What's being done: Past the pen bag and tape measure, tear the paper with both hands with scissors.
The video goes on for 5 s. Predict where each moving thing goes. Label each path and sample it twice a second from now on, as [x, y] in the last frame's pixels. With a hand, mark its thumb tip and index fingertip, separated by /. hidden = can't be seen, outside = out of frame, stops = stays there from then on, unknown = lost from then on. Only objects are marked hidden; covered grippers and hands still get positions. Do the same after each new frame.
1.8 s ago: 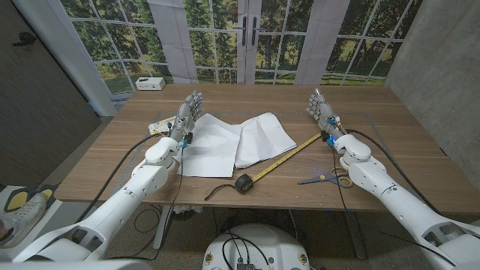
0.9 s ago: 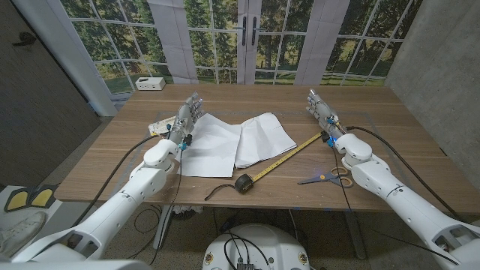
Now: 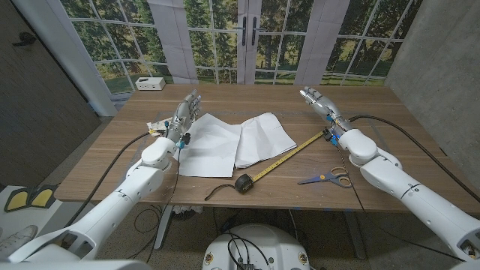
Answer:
left robot hand: [195, 91]/[199, 96] [194, 97]/[199, 103] [193, 97]/[199, 103] [192, 98]/[198, 103] [195, 100]/[202, 106] [196, 102]/[203, 108] [197, 103]/[204, 109] [196, 104]/[204, 110] [195, 104]/[203, 109] [194, 102]/[201, 108] [192, 101]/[200, 107]
right robot hand: [301, 92]/[305, 88] [293, 97]/[301, 89] [289, 102]/[297, 90] [285, 106]/[293, 92] [284, 112]/[291, 94] [286, 115]/[292, 96] [288, 119]/[293, 99] [291, 123]/[295, 101] [293, 127]/[297, 104] [295, 130]/[298, 107] [297, 133]/[299, 109]

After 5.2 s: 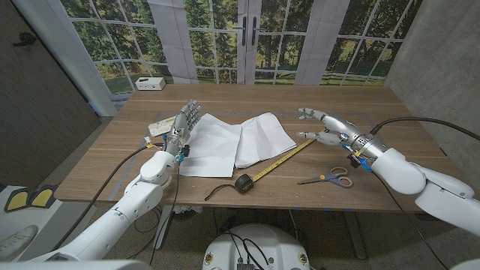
left robot hand: [191, 100]/[199, 106] [192, 100]/[200, 106] [192, 100]/[200, 106] [193, 102]/[201, 108] [193, 104]/[201, 110] [193, 105]/[200, 110] [193, 106]/[200, 111] [193, 108]/[201, 112] [193, 109]/[201, 114] stops
right robot hand: [297, 134]/[299, 110] [298, 138]/[299, 113] [300, 142]/[300, 117] [301, 145]/[302, 117] [301, 148]/[301, 120] [303, 152]/[301, 124] [306, 156]/[302, 128] [307, 162]/[302, 131] [310, 166]/[302, 136] [314, 168]/[302, 140] [317, 171]/[303, 145]

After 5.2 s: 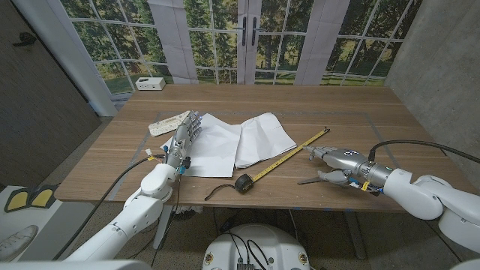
right robot hand: [318, 172]/[304, 147] [320, 175]/[306, 150] [322, 178]/[308, 154] [325, 180]/[311, 156] [328, 182]/[313, 158] [328, 182]/[313, 159] [328, 182]/[313, 160] [327, 182]/[313, 159] [325, 180]/[311, 158] stops

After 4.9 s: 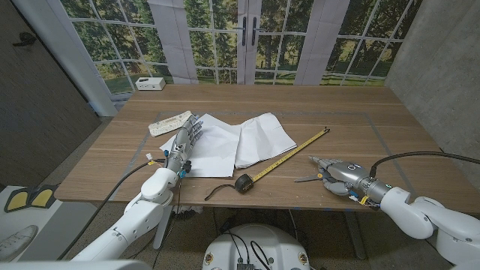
grey and orange scissors: [325, 176] [329, 174] [326, 161] [323, 149] [321, 139] [318, 132] [315, 126] [312, 121] [307, 117] [303, 115] [299, 112]
left robot hand: [193, 116]/[203, 121] [194, 116]/[204, 121] [193, 116]/[203, 122] [193, 116]/[203, 122] [192, 116]/[203, 122] [193, 116]/[203, 123] [194, 116]/[204, 123] [197, 115]/[207, 121] [202, 114]/[209, 118] [207, 114]/[212, 114] [212, 114]/[216, 111]
right robot hand: [324, 178]/[309, 157] [327, 176]/[313, 152] [324, 164]/[313, 138] [322, 153]/[313, 124] [319, 143]/[314, 113] [317, 135]/[314, 106] [314, 129]/[314, 100] [310, 123]/[312, 96] [304, 118]/[307, 93] [299, 115]/[302, 90] [295, 112]/[298, 88]

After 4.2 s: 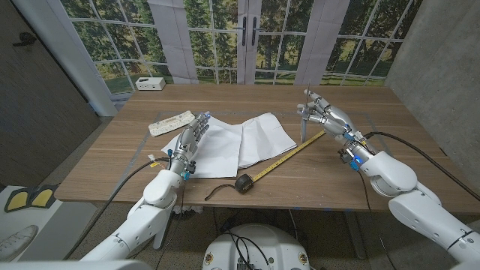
grey and orange scissors: [305, 116] [301, 114] [297, 111] [294, 110] [293, 110] [291, 109] [289, 109] [288, 109] [287, 109] [285, 110] [283, 111]
left robot hand: [204, 114]/[209, 116] [209, 114]/[214, 113] [214, 115]/[218, 109] [220, 116]/[222, 107] [230, 120]/[228, 107] [237, 121]/[234, 107] [244, 123]/[240, 107] [249, 124]/[246, 108] [255, 126]/[253, 110] [261, 128]/[259, 112] [266, 130]/[265, 114]
right robot hand: [301, 116]/[305, 92] [297, 114]/[300, 90] [293, 111]/[296, 88] [289, 109]/[292, 86] [288, 109]/[292, 86] [287, 109]/[290, 85] [285, 109]/[288, 85] [284, 109]/[287, 85] [282, 109]/[285, 85] stops

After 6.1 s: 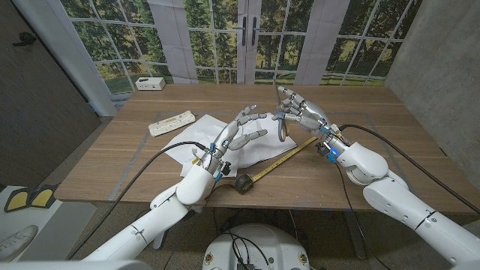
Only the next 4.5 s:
grey and orange scissors: [281, 115] [281, 116] [281, 116] [284, 111] [287, 105] [289, 101] [290, 100] [289, 100] [285, 103] [282, 106]
right robot hand: [274, 117]/[279, 89] [275, 117]/[277, 97] [277, 116]/[277, 102] [280, 111]/[282, 98] [284, 104]/[286, 92] [287, 101]/[289, 90] [287, 100]/[291, 89] [286, 100]/[292, 90] [281, 103]/[288, 91] [278, 106]/[283, 94]

